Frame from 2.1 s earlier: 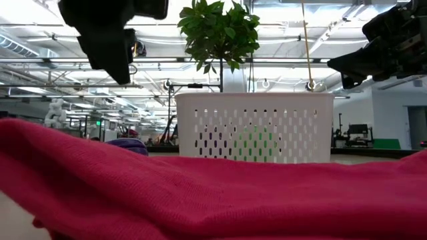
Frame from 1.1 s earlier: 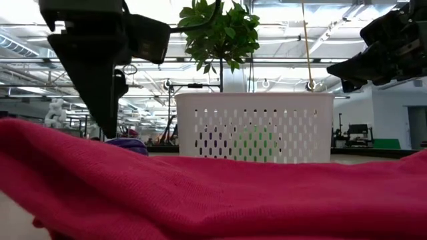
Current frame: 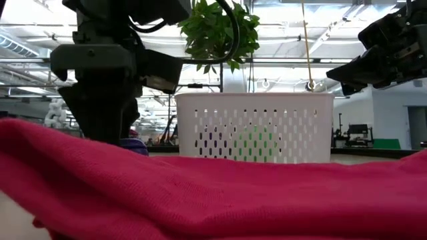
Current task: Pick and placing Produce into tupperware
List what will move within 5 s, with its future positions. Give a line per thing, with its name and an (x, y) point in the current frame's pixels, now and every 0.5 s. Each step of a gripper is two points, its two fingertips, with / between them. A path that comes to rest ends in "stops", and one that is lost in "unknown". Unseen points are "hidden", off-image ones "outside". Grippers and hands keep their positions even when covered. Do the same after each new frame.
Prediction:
purple toy eggplant: (125, 151) (125, 151) (128, 151) (127, 149) (123, 147) (131, 101) (126, 68) (120, 36) (128, 18) (135, 19) (137, 17)
robot's left gripper: (124, 173)/(113, 178) (127, 173)/(118, 181) (125, 174)/(118, 180) (121, 163)/(117, 164) (116, 162)/(111, 164) (132, 116)/(128, 113) (114, 83)/(105, 79) (116, 55)/(104, 49) (132, 36)/(124, 32) (141, 39)/(136, 37) (143, 26)/(136, 22)
robot's right gripper: (328, 72)/(328, 72) (328, 72)/(328, 72) (328, 72)/(328, 72) (328, 72)/(328, 72) (328, 72)/(328, 72) (328, 72)/(328, 72) (328, 72)/(328, 72) (327, 69)/(327, 69) (323, 63)/(323, 63) (324, 34)/(324, 34) (323, 45)/(323, 45)

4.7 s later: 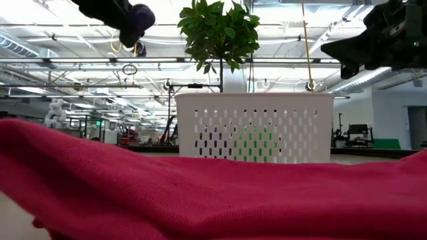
purple toy eggplant: (137, 23) (137, 13) (171, 18) (205, 24) (235, 28) (252, 32) (262, 41) (258, 49) (250, 82) (246, 99) (253, 95)
robot's left gripper: (143, 35)/(137, 32) (144, 22)/(137, 18) (180, 10)/(175, 4) (218, 39)/(215, 34) (243, 37)/(240, 30) (257, 41)/(255, 35) (268, 50)/(265, 44) (264, 54)/(261, 47) (251, 97)/(247, 93) (251, 115)/(245, 113) (256, 97)/(253, 93)

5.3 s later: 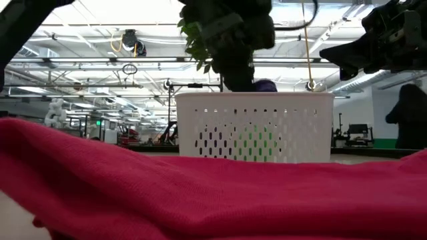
purple toy eggplant: (258, 95) (268, 101) (274, 114) (279, 125) (280, 131) (279, 138) (276, 148) stops
robot's left gripper: (256, 104)/(255, 100) (268, 111)/(265, 109) (272, 125)/(270, 123) (278, 123)/(274, 124) (275, 140)/(270, 142) (274, 140)/(269, 143) (275, 140)/(267, 144) (273, 111)/(266, 112) (248, 55)/(247, 55) outside outside

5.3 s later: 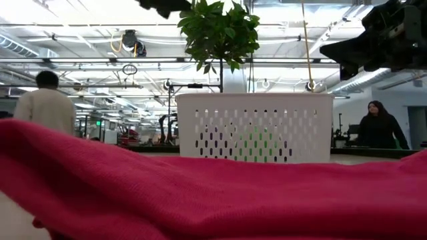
robot's left gripper: (194, 6)/(194, 6) outside outside outside (98, 16)/(98, 16) (87, 15)/(87, 15) (83, 24)/(83, 24) (94, 41)/(94, 41) stops
robot's right gripper: (321, 49)/(321, 49) (322, 48)/(322, 48) (325, 42)/(325, 42) (327, 43)/(327, 43) stops

